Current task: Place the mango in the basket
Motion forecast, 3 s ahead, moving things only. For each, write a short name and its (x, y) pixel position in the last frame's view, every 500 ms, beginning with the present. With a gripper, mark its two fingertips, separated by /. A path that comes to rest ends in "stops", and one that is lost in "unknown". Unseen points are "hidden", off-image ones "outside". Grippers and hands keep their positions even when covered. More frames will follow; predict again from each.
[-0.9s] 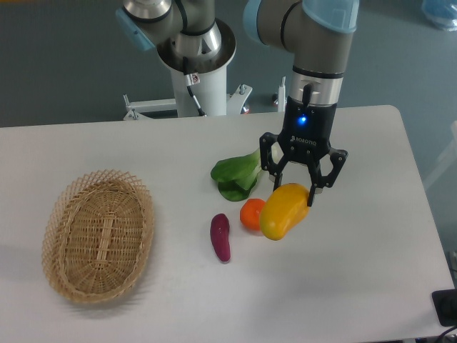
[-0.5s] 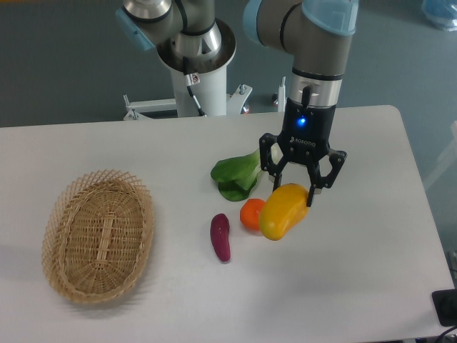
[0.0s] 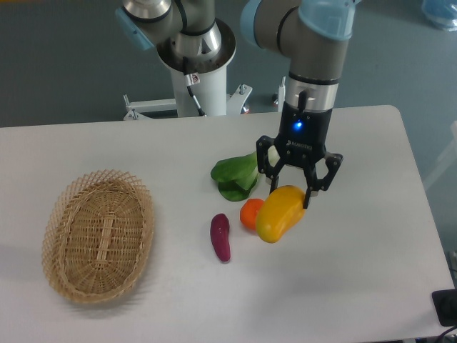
yellow mango: (281, 213) (262, 229) (191, 234) (152, 234) (113, 234) (103, 238) (104, 241)
gripper: (302, 205)/(276, 197) (282, 221)/(258, 214) (220, 220)/(197, 215) (147, 222)/(126, 216) (125, 223)/(106, 215) (121, 227)/(103, 217) (126, 230)/(94, 214)

